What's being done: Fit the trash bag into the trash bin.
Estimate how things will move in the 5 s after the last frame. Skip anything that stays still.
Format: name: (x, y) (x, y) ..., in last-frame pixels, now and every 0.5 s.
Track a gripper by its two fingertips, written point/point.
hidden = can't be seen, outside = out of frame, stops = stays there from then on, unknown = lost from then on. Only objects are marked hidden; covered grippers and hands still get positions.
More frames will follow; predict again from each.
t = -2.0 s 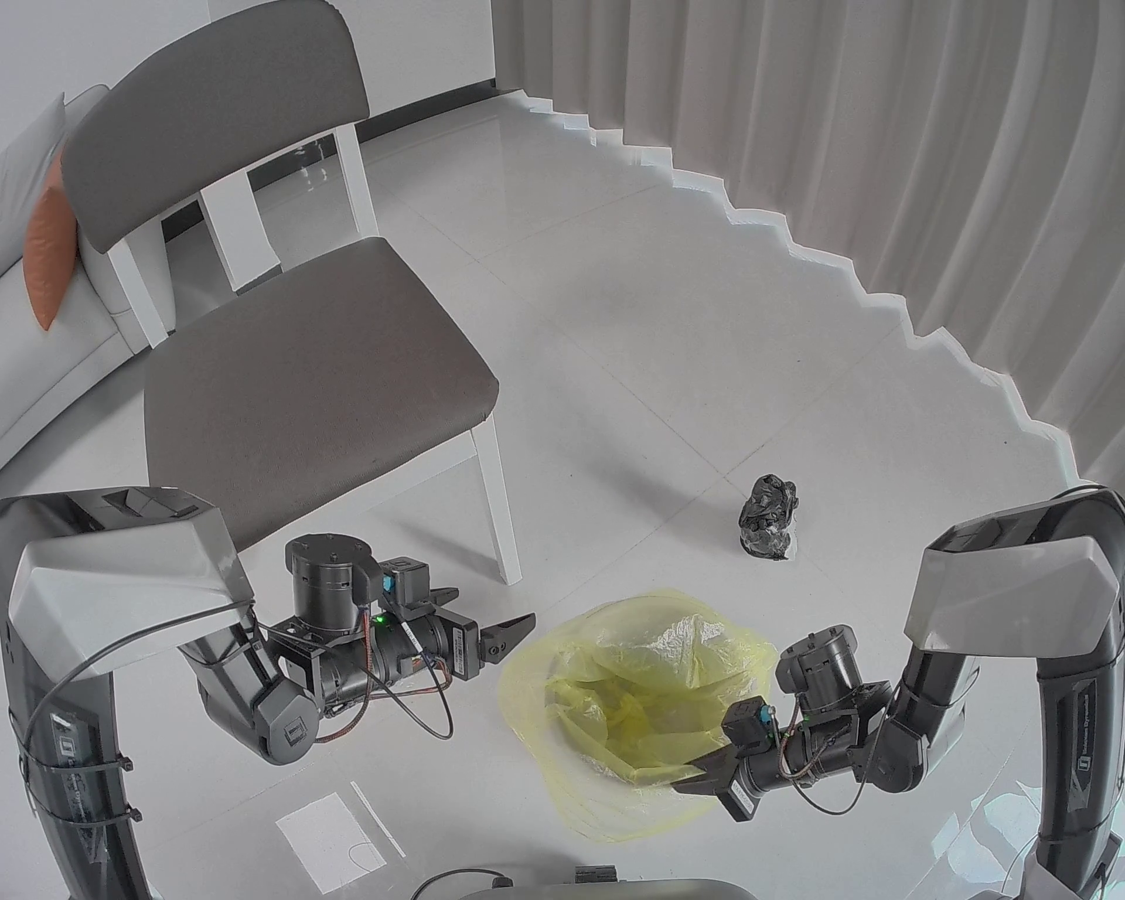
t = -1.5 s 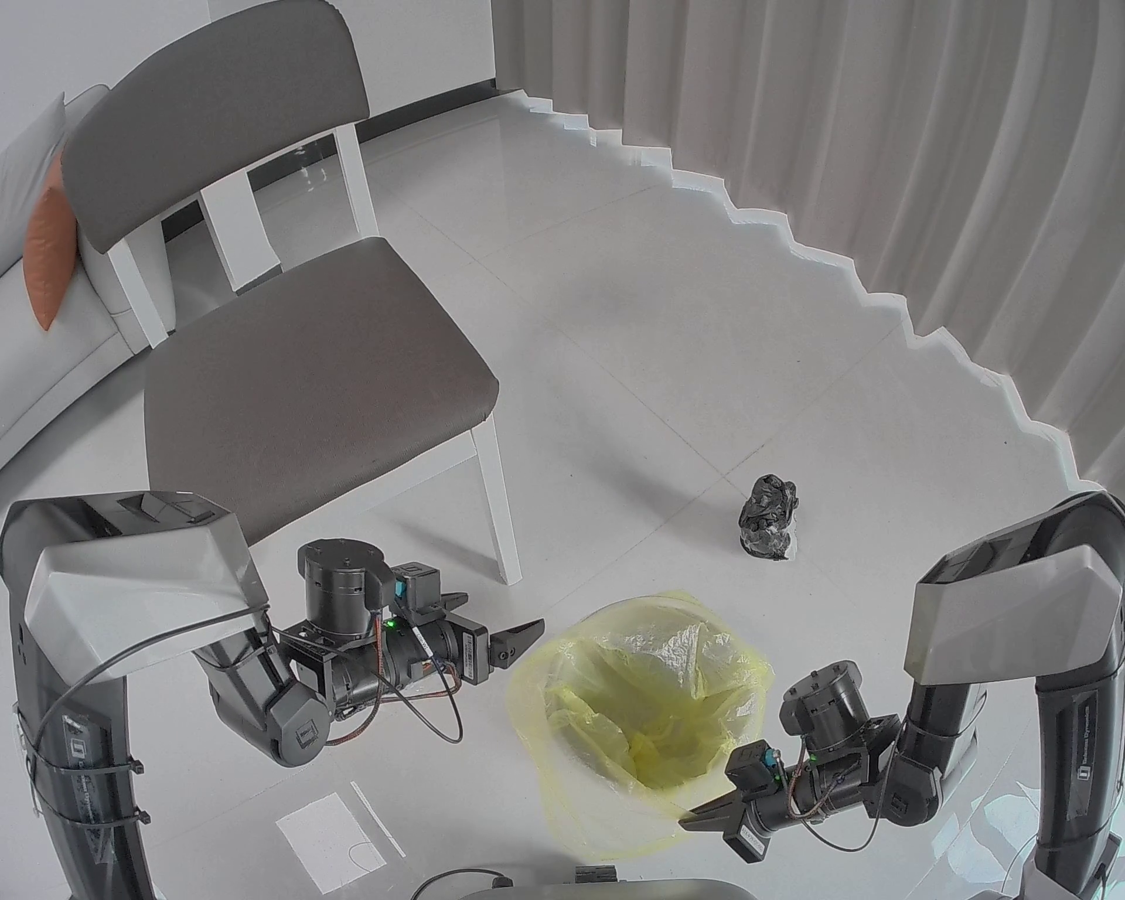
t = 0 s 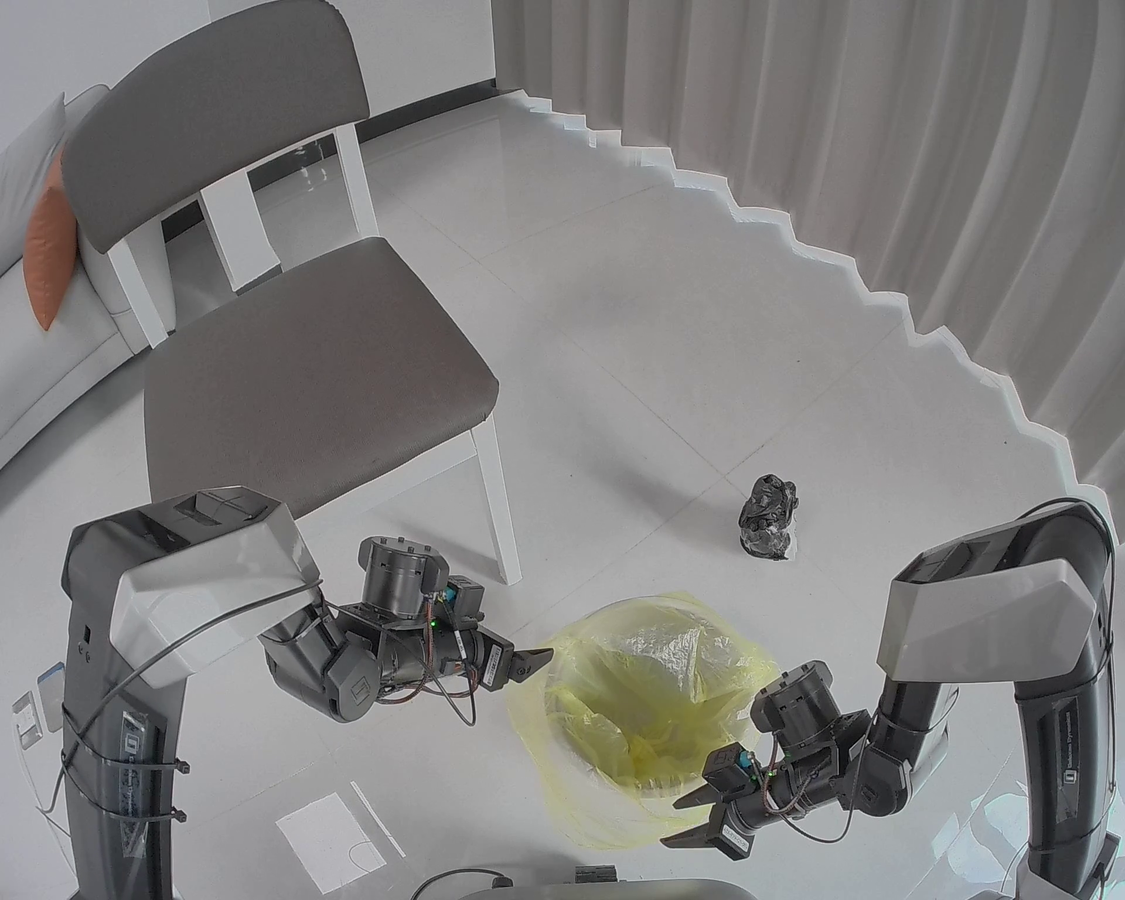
yellow trash bag: (643, 717) (643, 711) (647, 709) (664, 707) (677, 708) (678, 707) (678, 707) (678, 707) (678, 707) (679, 705) (681, 694)
white trash bin: (645, 703) (647, 696) (649, 694) (660, 694) (675, 694) stops
robot's left gripper: (484, 620)/(548, 657) (474, 622)/(538, 658) (473, 625)/(535, 663) (509, 621)/(567, 661) (525, 626)/(582, 665) (521, 621)/(579, 658) (494, 595)/(556, 632) (491, 584)/(553, 622) (468, 574)/(533, 612) (463, 574)/(528, 612) (459, 583)/(524, 622)
robot's right gripper: (666, 840)/(678, 811) (668, 873)/(691, 802) (669, 880)/(692, 808) (667, 875)/(691, 805) (668, 873)/(692, 803) (677, 868)/(702, 796) (713, 825)/(745, 749) (743, 735)/(781, 658) (704, 652)/(743, 576) (697, 634)/(717, 595) (715, 591)/(717, 587)

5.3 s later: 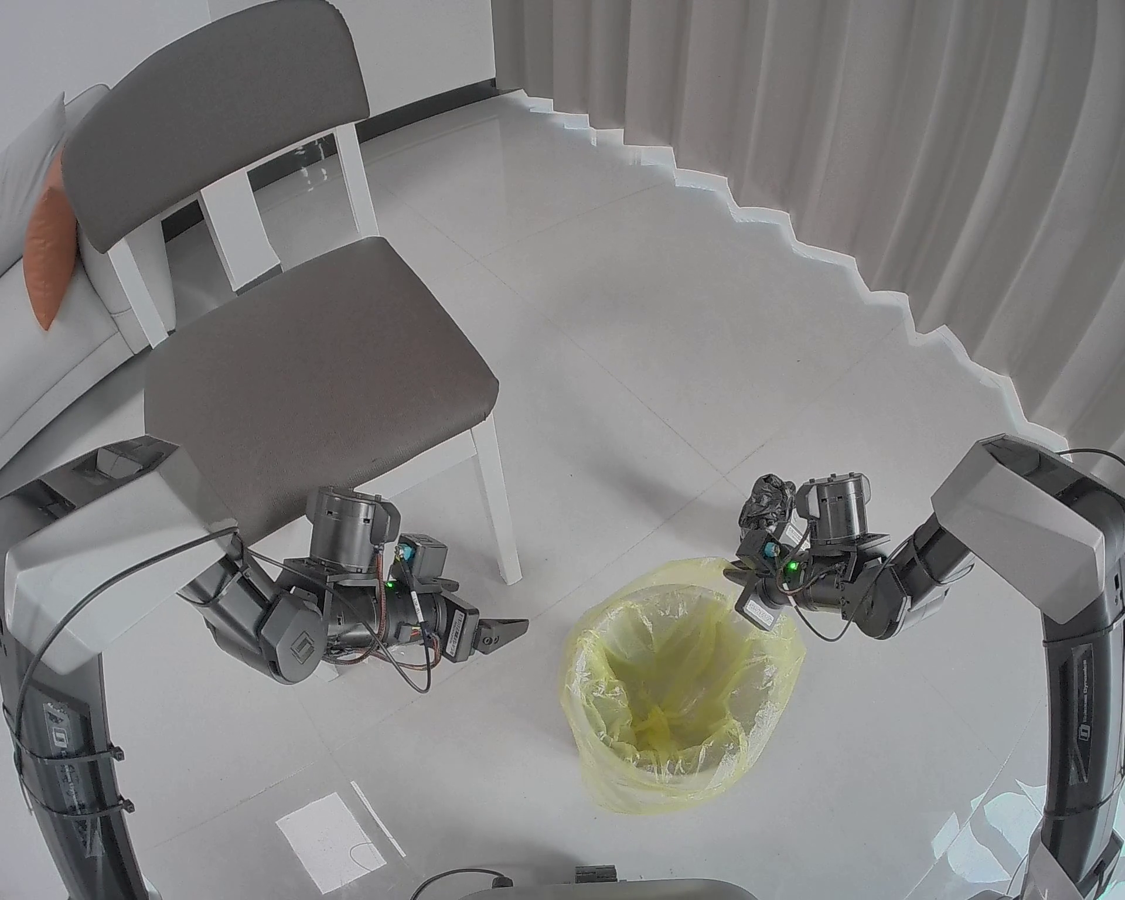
yellow trash bag: (682, 687) (677, 694) (659, 711) (649, 721) (649, 721) (649, 721) (649, 721) (647, 726) stops
white trash bin: (675, 693) (668, 698) (654, 713) (645, 722) stops
robot's left gripper: (459, 590)/(524, 629) (465, 593)/(530, 633) (467, 596)/(531, 635) (471, 594)/(536, 634) (465, 580)/(531, 620) (460, 563)/(526, 604) (449, 563)/(515, 602) (451, 562)/(517, 601) (449, 565)/(515, 605) (437, 555)/(505, 596) (431, 532)/(502, 568)
robot's right gripper: (727, 572)/(729, 568) (715, 597)/(717, 593) (701, 620)/(724, 579) (706, 586)/(755, 534) (746, 610)/(794, 567) (750, 642)/(795, 596) (736, 638)/(781, 598) (722, 641)/(765, 603) (763, 583)/(807, 550) (792, 502)/(837, 475) (793, 557)/(835, 531)

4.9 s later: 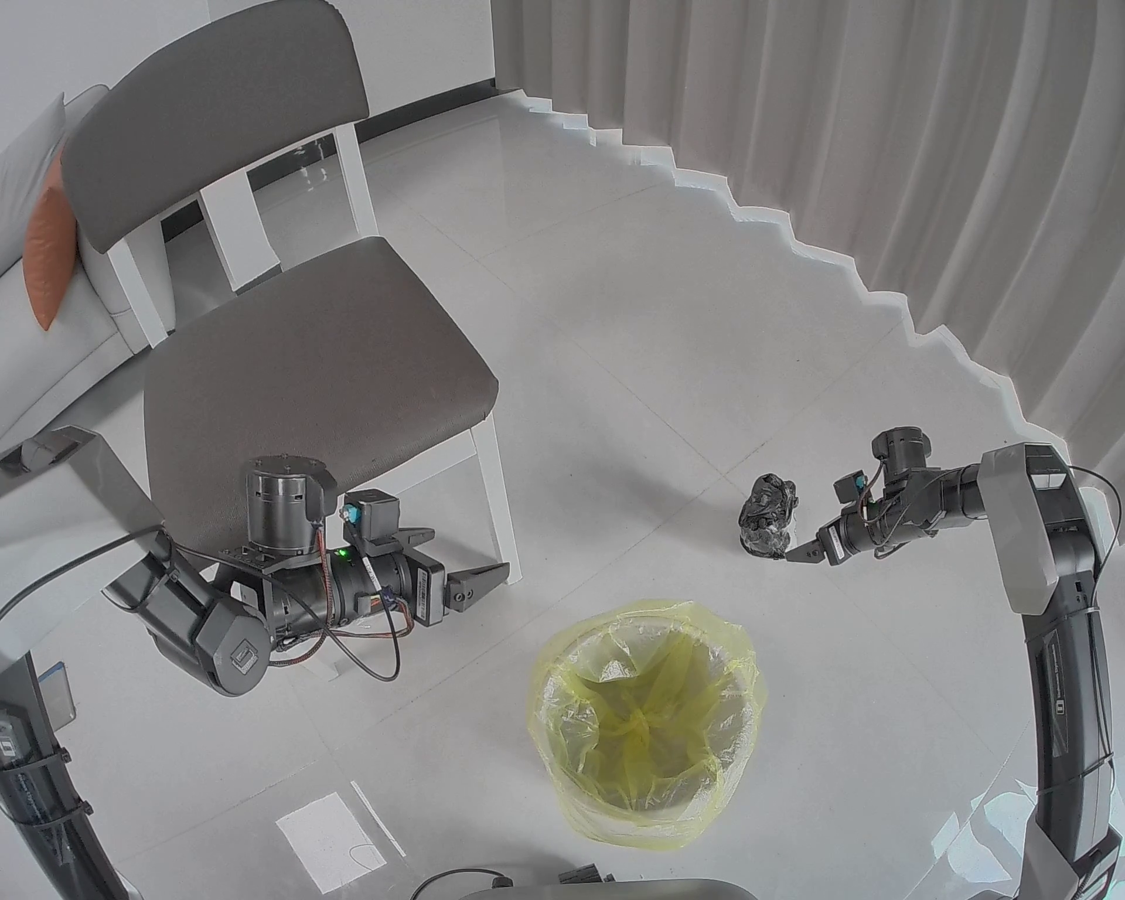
yellow trash bag: (647, 726) (673, 744) (689, 754) stops
white trash bin: (645, 722) (671, 742) (687, 754) stops
crumpled black plastic bag: (768, 517) (788, 532) (800, 541) (800, 541) (800, 541) (800, 541) (800, 541) (800, 541) (798, 543) (801, 523) (804, 499)
robot's left gripper: (434, 538)/(505, 574) (428, 550)/(498, 585) (425, 556)/(495, 591) (425, 558)/(494, 593) (425, 560)/(494, 596) (424, 562)/(493, 600) (420, 561)/(490, 599) (419, 562)/(488, 599) (417, 566)/(486, 603) (419, 564)/(489, 602) (426, 566)/(496, 607)
robot's right gripper: (792, 553)/(834, 528) (791, 551)/(834, 524) (800, 576)/(841, 548) (828, 541)/(869, 512) (852, 436)/(896, 401) (829, 459)/(873, 423) (800, 491)/(844, 454) (792, 535)/(834, 499) (813, 522)/(817, 519) (817, 477)/(820, 474) (830, 467)/(833, 464)

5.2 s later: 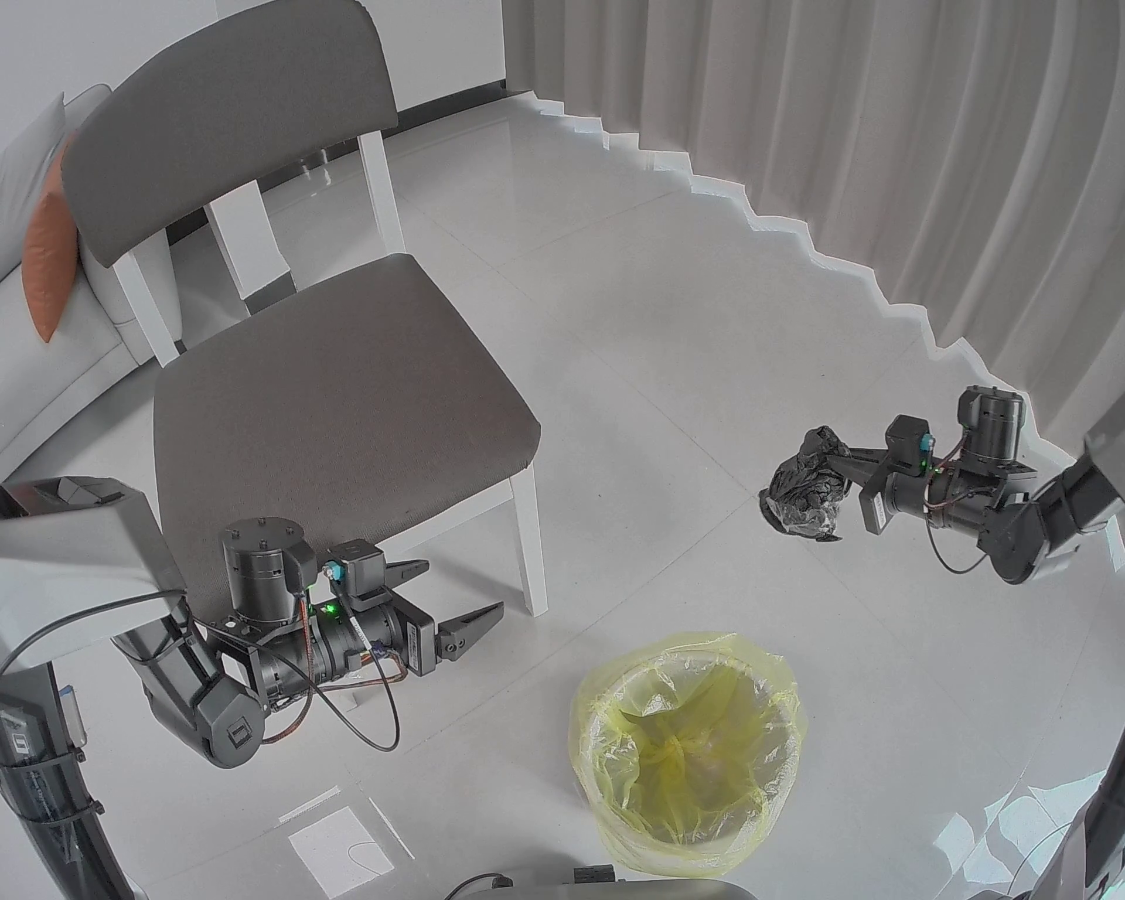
crumpled black plastic bag: (805, 489) (770, 567) (735, 682) (707, 737) (692, 751) (687, 761) (663, 780) stops
robot's left gripper: (429, 570)/(499, 614) (425, 573)/(496, 616) (429, 571)/(499, 613) (420, 571)/(490, 614) (399, 571)/(467, 613) (394, 577)/(459, 617) (391, 579)/(457, 619) (401, 611)/(461, 664) (350, 602)/(414, 673) (204, 586)/(273, 662) (120, 732)/(190, 820)
robot's right gripper: (832, 458)/(835, 455) (814, 517)/(817, 512) (770, 652)/(772, 647) (723, 716)/(725, 710) (710, 726)/(712, 722) (696, 740)/(700, 732) (682, 777)/(716, 707) (731, 709)/(776, 628) (911, 584)/(984, 515) (1065, 642)/(1121, 582) (1079, 732)/outside

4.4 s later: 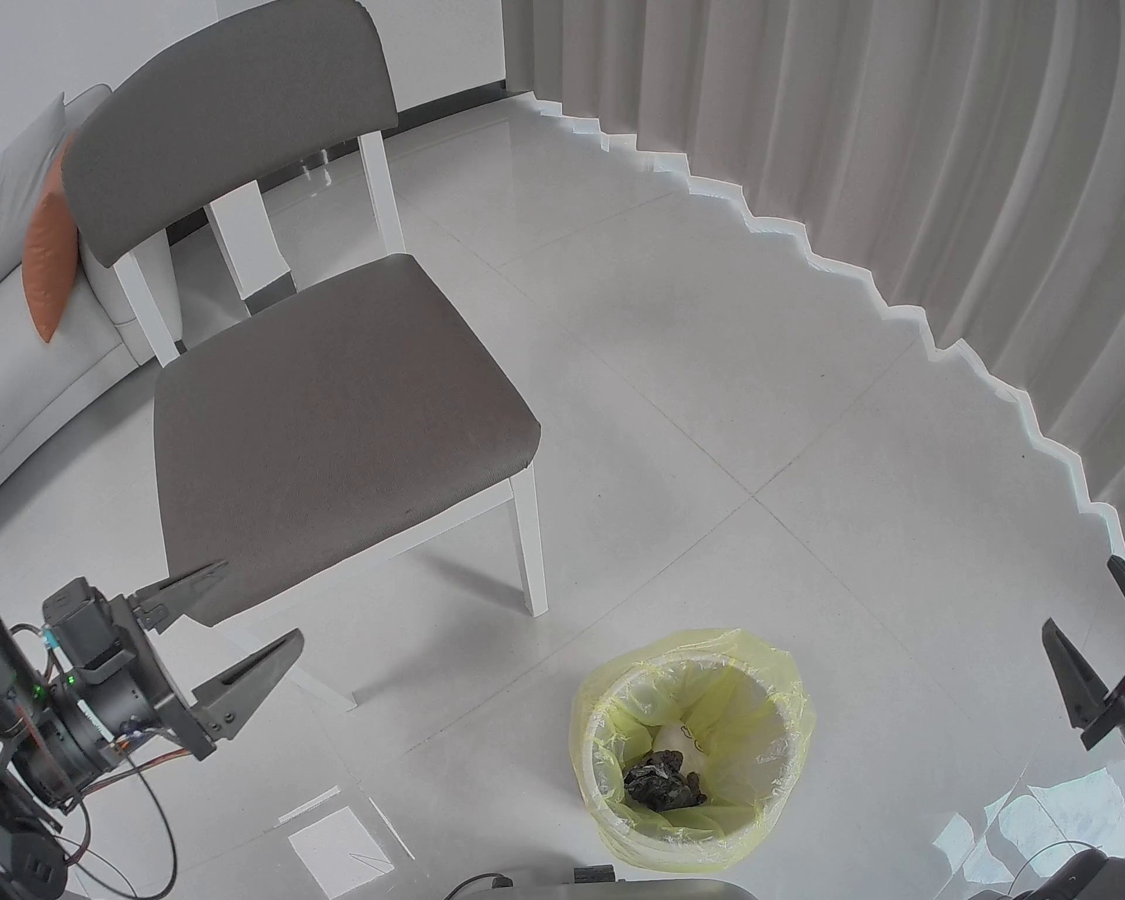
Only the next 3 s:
robot's left gripper: (230, 572)/(299, 646) (131, 699)/(199, 787) (74, 750)/(157, 818) (72, 755)/(156, 814) (54, 752)/(135, 795) stops
robot's right gripper: (1052, 620)/(1111, 562) (1088, 715)/outside (1070, 746)/outside (1054, 766)/(1106, 717) (1056, 762)/(1108, 721) (1044, 779)/(1110, 709) (1068, 747)/(1124, 714)

